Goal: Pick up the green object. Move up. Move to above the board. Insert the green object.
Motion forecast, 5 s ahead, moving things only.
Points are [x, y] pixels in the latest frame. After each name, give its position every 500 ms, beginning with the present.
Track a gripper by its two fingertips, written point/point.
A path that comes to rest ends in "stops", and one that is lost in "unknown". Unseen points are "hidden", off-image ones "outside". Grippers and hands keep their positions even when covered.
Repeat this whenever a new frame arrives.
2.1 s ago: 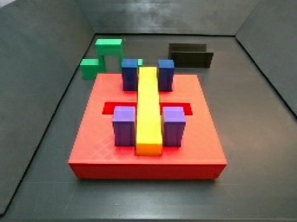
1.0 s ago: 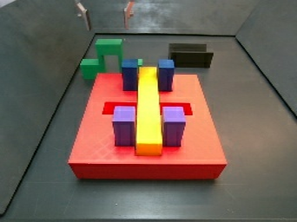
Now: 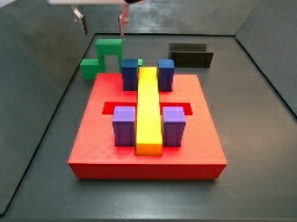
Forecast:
green arch-shaped block: [111, 61] [111, 61] [111, 61] [111, 61] [111, 61] [110, 61] [108, 61] [105, 62] [105, 61] [104, 60] hidden
gripper: [121, 33]/[86, 33] [121, 35]/[86, 36] [124, 38]/[90, 39] [124, 40]/[91, 41] [124, 48]/[91, 49] [123, 50]/[90, 50] [113, 50]/[98, 50] [112, 51]/[97, 51] [110, 50]/[95, 51] [111, 41]/[95, 42] outside

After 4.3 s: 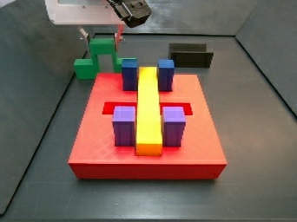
green arch-shaped block: [104, 60] hidden hidden hidden hidden [148, 3] [150, 26] [151, 54] [149, 72] [149, 81] [152, 84]
gripper: [110, 50]/[96, 50] [108, 20]/[92, 21] outside outside outside outside [168, 4]/[138, 3] [164, 36]/[137, 35] [162, 55]/[137, 54] [160, 70]/[136, 69] [165, 68]/[141, 68]

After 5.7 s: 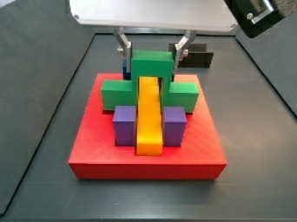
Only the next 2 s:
green arch-shaped block: [150, 84] [148, 88] [150, 92] [150, 98] [149, 103]
gripper: [163, 69]/[139, 69] [160, 74]/[137, 73] [163, 79]/[141, 78] [161, 88]/[140, 86] [160, 94]/[139, 92]

